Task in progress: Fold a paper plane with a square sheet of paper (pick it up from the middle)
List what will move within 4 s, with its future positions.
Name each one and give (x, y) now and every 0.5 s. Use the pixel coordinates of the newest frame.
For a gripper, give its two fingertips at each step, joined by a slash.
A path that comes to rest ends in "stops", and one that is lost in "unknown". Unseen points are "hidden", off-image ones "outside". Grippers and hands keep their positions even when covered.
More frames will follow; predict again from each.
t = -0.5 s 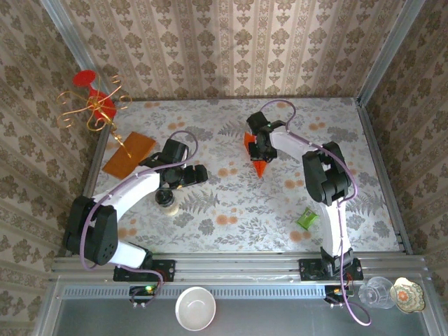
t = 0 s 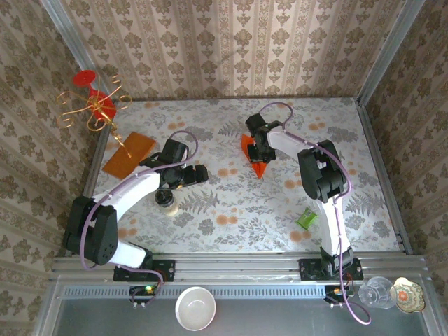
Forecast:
robot's left gripper: (184, 182)/(204, 177) (183, 182)/(205, 177) (179, 178)/(202, 172) (143, 152)/(167, 143) (121, 170)/(147, 162) (131, 163)/(155, 159) (138, 161)/(161, 160) stops
robot's right gripper: (256, 161)/(261, 160) (255, 160)/(264, 159) (255, 158)/(266, 157) (282, 124)/(308, 127) (318, 158)/(344, 166) (311, 158)/(336, 163) (305, 153)/(330, 156) stops

